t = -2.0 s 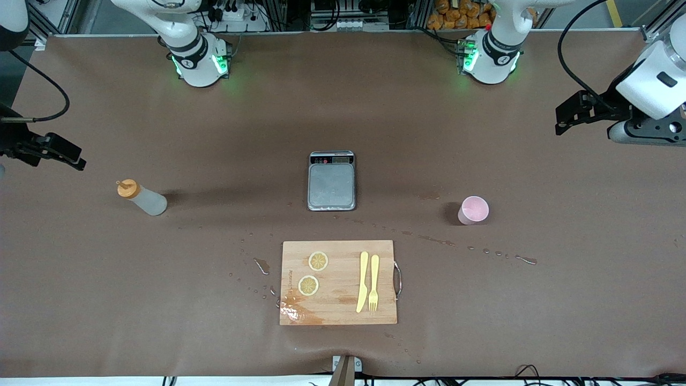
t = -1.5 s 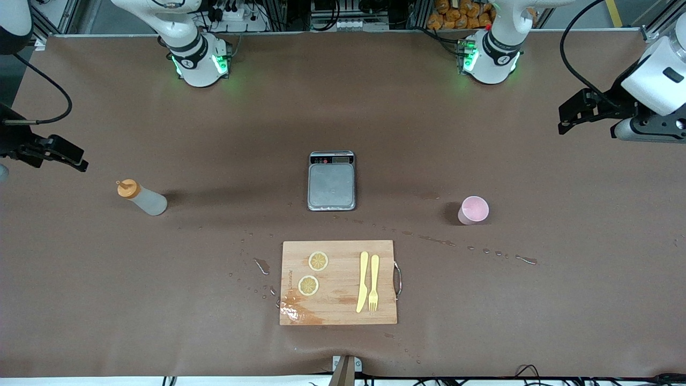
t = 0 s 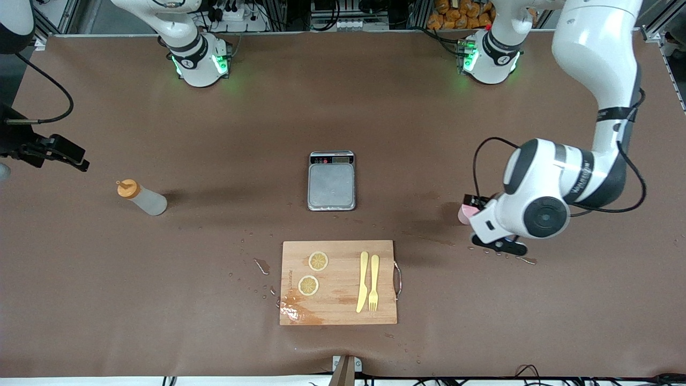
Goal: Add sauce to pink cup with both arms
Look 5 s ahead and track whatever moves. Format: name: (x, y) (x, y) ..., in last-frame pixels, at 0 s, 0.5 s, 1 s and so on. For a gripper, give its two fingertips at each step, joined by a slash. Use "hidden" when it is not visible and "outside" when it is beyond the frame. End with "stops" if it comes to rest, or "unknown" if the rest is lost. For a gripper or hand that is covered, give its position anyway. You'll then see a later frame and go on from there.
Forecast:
pink cup: (473, 210) (473, 210) (473, 210) (473, 210) (473, 212) (437, 202) (394, 190) (353, 183) (322, 185) (331, 179) (334, 180)
robot's left gripper: (471, 200)/(504, 208) (491, 210)/(521, 215) (475, 206)/(504, 212) (480, 207)/(500, 211) (487, 212)/(488, 213) (485, 216)/(486, 216) (428, 192)/(429, 192) (351, 177)/(351, 177) (335, 181)/(336, 181) (342, 175)/(343, 175) (334, 177)/(355, 177)
robot's right gripper: (44, 164)/(86, 168) (45, 164)/(87, 168) (47, 165)/(88, 169) (41, 159)/(77, 166) (57, 150)/(85, 165) (52, 142)/(66, 164) (57, 140)/(64, 168) (73, 145)/(77, 176) (90, 157)/(91, 187) (109, 171)/(105, 199) (122, 180)/(118, 207)

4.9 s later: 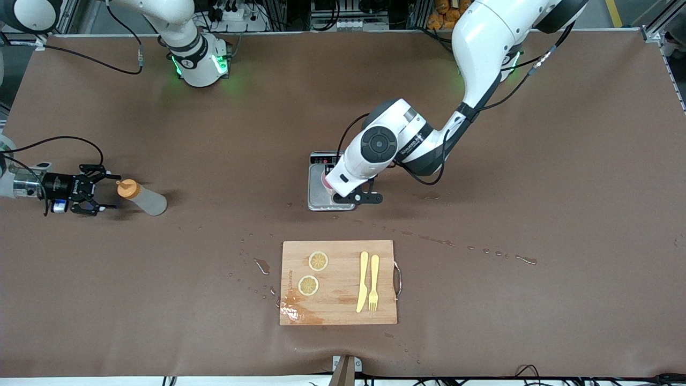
sauce bottle with orange cap: (144, 198) (144, 198) (144, 198) (144, 198) (144, 199) (142, 202) (143, 206) (145, 211) (162, 210) (188, 205) (219, 197)
robot's left gripper: (336, 176)/(353, 177) (338, 187)/(369, 187) (404, 202)/(439, 203) (499, 211)/(539, 213) (537, 176)/(584, 178) (561, 140)/(608, 145) (553, 139)/(598, 145) (553, 142)/(598, 149) (564, 144)/(610, 149) stops
robot's right gripper: (120, 179)/(116, 206) (136, 185)/(131, 212) (143, 189)/(140, 216) (149, 189)/(147, 215) (155, 192)/(153, 211) (153, 196)/(151, 212) (153, 202)/(152, 219) (152, 206)/(153, 225) (164, 206)/(165, 226) (183, 198)/(184, 218) (213, 188)/(212, 208)

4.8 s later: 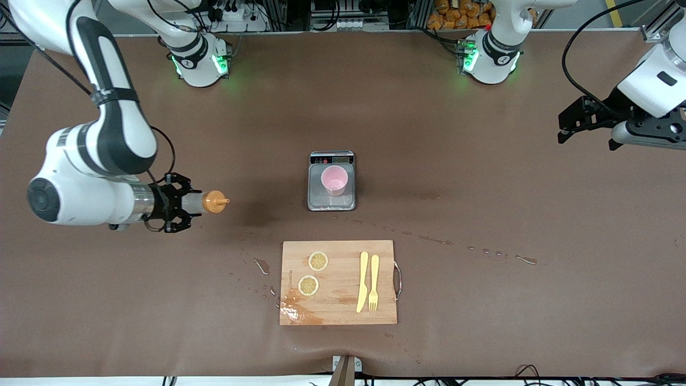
sauce bottle with orange cap: (202, 203) (240, 191) (258, 180) (267, 174) (252, 181) (220, 192) (181, 186) (175, 187) stops
robot's right gripper: (199, 193)/(199, 213) (231, 180)/(229, 200) (251, 163)/(248, 182) (261, 163)/(258, 178) (259, 163)/(256, 178) (218, 186)/(219, 202) (184, 178)/(186, 194) (180, 181)/(182, 196) (163, 174)/(165, 190) stops

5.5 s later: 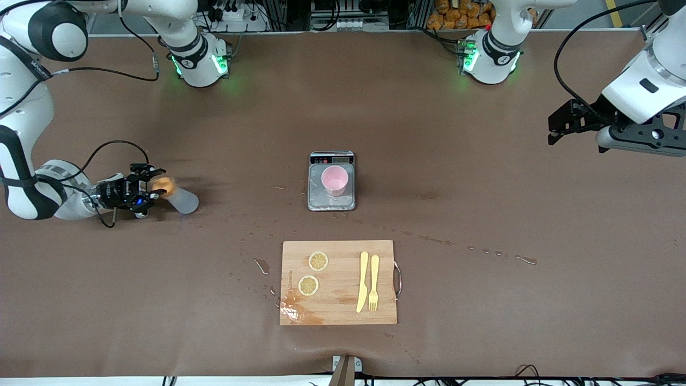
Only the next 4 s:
robot's right gripper: (164, 171)/(164, 190) (162, 170)/(163, 191) (130, 171)/(137, 202) (100, 172)/(109, 203) (91, 175)/(106, 206) (78, 164)/(103, 190) (60, 159)/(93, 178) (49, 146)/(91, 156) (41, 149)/(86, 157)

